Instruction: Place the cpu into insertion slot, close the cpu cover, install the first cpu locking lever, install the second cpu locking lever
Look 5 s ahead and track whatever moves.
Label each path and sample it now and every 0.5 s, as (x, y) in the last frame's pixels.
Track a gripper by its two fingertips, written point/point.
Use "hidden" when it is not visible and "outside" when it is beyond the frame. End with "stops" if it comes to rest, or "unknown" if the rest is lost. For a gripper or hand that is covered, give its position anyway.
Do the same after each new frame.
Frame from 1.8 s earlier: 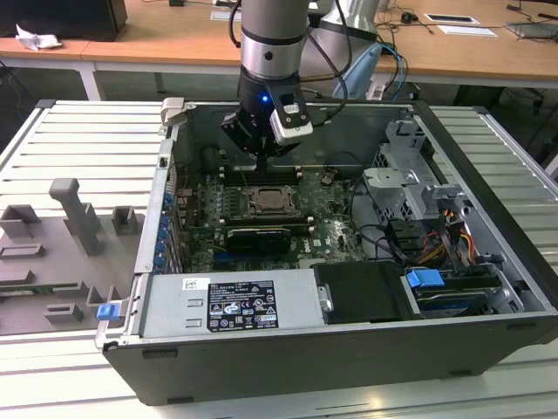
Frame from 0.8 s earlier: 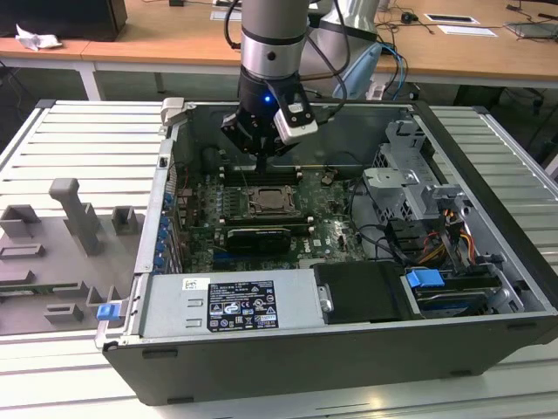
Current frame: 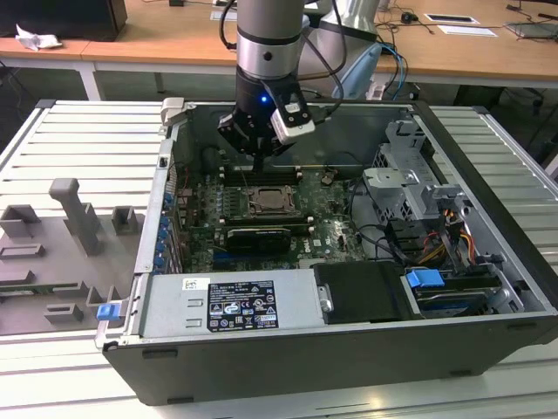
gripper: (258, 174)/(257, 174) (256, 174)/(256, 174) (252, 174)/(252, 174) (246, 175)/(245, 175) (234, 175)/(234, 175) (226, 175)/(226, 175) (226, 170)/(226, 170) (230, 168)/(230, 168) (238, 168)/(238, 168) (242, 168)/(242, 168) (244, 168)/(243, 168)

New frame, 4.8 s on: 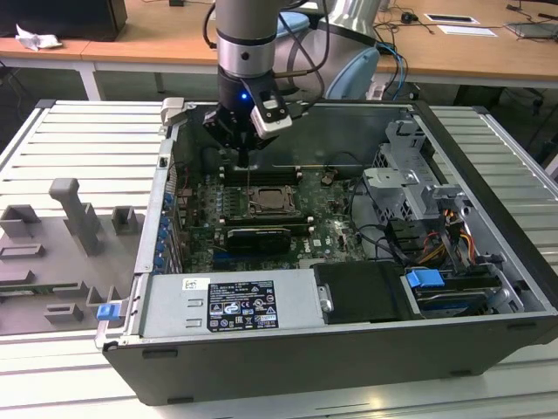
metal cpu locking lever: (248, 179) (253, 179) (257, 179) (262, 180) stops

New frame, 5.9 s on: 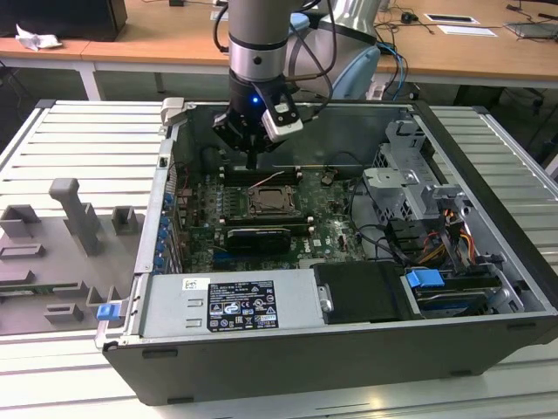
gripper: (251, 170)/(251, 170) (252, 170)/(251, 170) (252, 171)/(252, 171) (253, 171)/(252, 171) (253, 172)/(252, 172) (253, 172)/(253, 172) (253, 173)/(253, 173) (255, 176)/(254, 176) (259, 177)/(259, 177) stops

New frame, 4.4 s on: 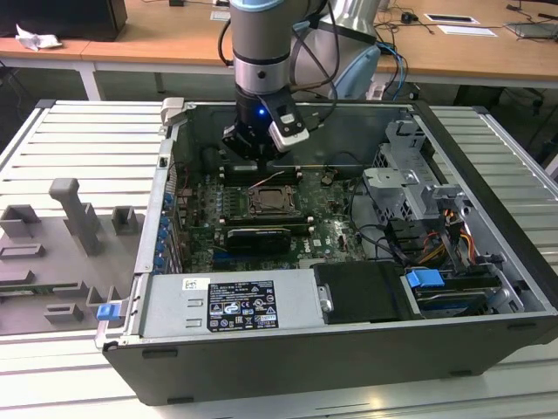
gripper: (262, 177)/(261, 177) (263, 178)/(262, 178) (263, 180)/(263, 180) (264, 179)/(264, 179) (267, 179)/(266, 179) (271, 179)/(271, 179) (273, 181)/(273, 181) (275, 182)/(275, 182) stops

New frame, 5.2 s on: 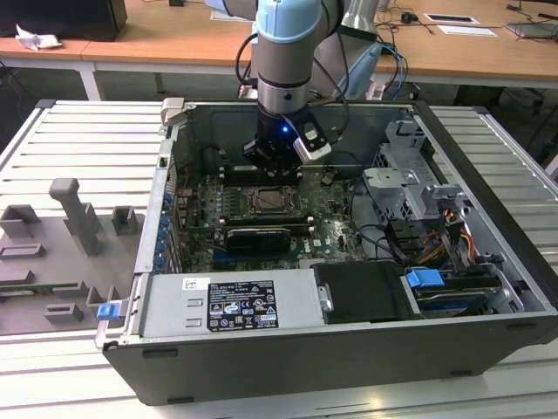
gripper: (277, 186)/(277, 186) (277, 185)/(276, 185) (277, 181)/(277, 181) (275, 174)/(274, 174) (273, 174)/(272, 174) (273, 176)/(272, 176) (274, 178)/(274, 178) (277, 182)/(276, 182) stops

